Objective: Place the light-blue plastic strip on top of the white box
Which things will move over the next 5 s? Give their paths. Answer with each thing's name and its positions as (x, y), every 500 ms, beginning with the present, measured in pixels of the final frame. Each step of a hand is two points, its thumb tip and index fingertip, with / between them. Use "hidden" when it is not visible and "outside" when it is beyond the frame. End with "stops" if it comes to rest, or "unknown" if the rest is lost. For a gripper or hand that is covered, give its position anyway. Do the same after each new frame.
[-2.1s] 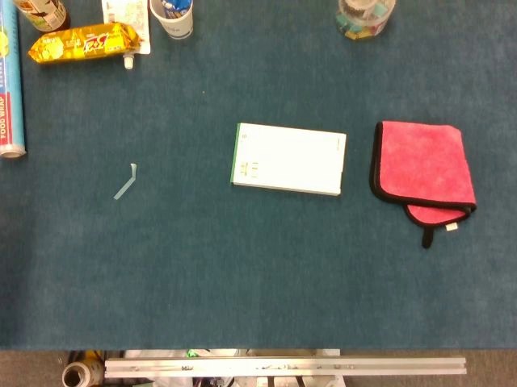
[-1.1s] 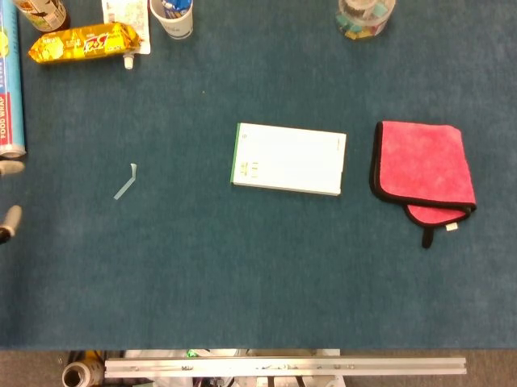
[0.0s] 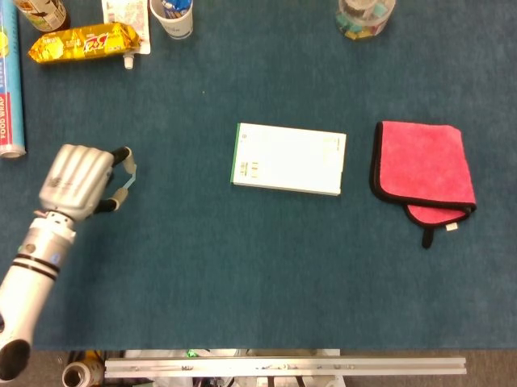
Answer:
silver five-fingered robot hand: (125, 190)/(132, 172) (143, 200)/(142, 181) (137, 195)/(124, 178) (128, 196)/(119, 181) (124, 197)/(116, 184) (122, 194)/(118, 183) (115, 190)/(115, 184) (116, 186)/(117, 181) (117, 183)/(119, 178) (117, 180)/(119, 176) (121, 176)/(123, 172)

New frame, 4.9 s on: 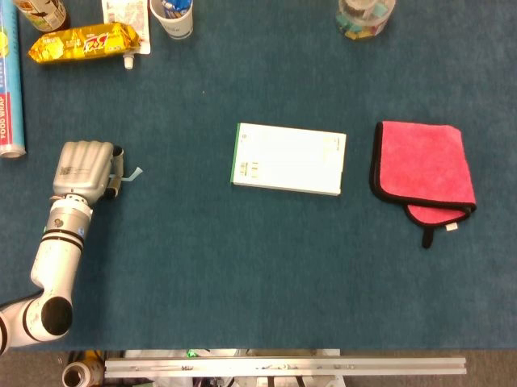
light-blue plastic strip: (126, 177) (141, 165) (203, 165) (242, 164) (257, 160) (263, 160) (263, 166) (264, 168) (265, 168) (264, 168) (261, 166)
silver five-fingered robot hand: (118, 178)/(120, 174) (133, 165)/(135, 161) (194, 163)/(196, 159) (234, 164)/(238, 160) (249, 160)/(252, 156) (254, 160)/(258, 155) (256, 165)/(259, 160) (256, 168)/(259, 163) (268, 171)/(264, 162) (278, 174)/(267, 163) (279, 181)/(267, 166)

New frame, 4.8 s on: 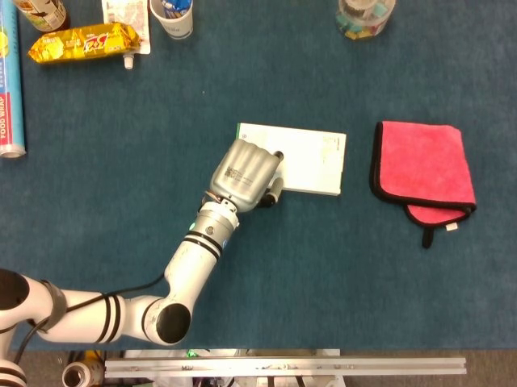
silver five-fingered robot hand: (280, 180)/(267, 165) (276, 183)/(265, 167) (267, 176)/(260, 163) (263, 171)/(256, 161) (258, 182)/(253, 169) (256, 185)/(251, 172) (254, 183)/(249, 170) (250, 180)/(245, 168) (246, 179)/(242, 167) (248, 181)/(244, 168) (253, 181)/(249, 168)

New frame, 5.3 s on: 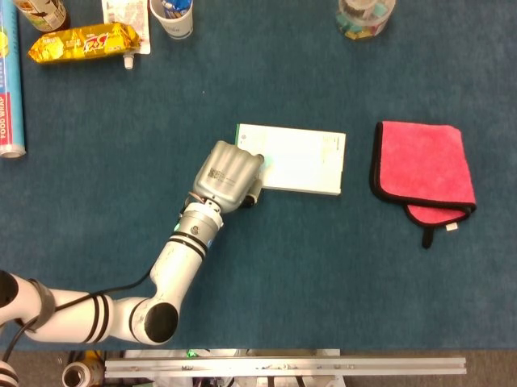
silver five-fingered robot hand: (259, 181)/(255, 168) (257, 177)/(253, 165) (249, 175)/(246, 163) (242, 174)/(240, 164) (245, 177)/(242, 165) (244, 177)/(240, 165) (241, 173)/(238, 162) (241, 171)/(238, 160) (242, 170)/(238, 159) (241, 168)/(238, 157) (237, 166)/(238, 156)

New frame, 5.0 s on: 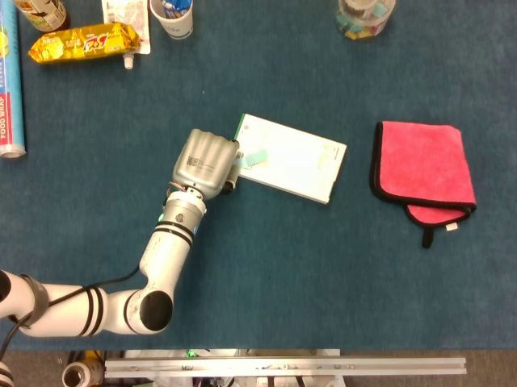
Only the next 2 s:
silver five-fingered robot hand: (237, 166)/(238, 156) (222, 153)/(220, 136) (173, 142)/(173, 123) (90, 147)/(94, 113) (30, 156)/(36, 118)

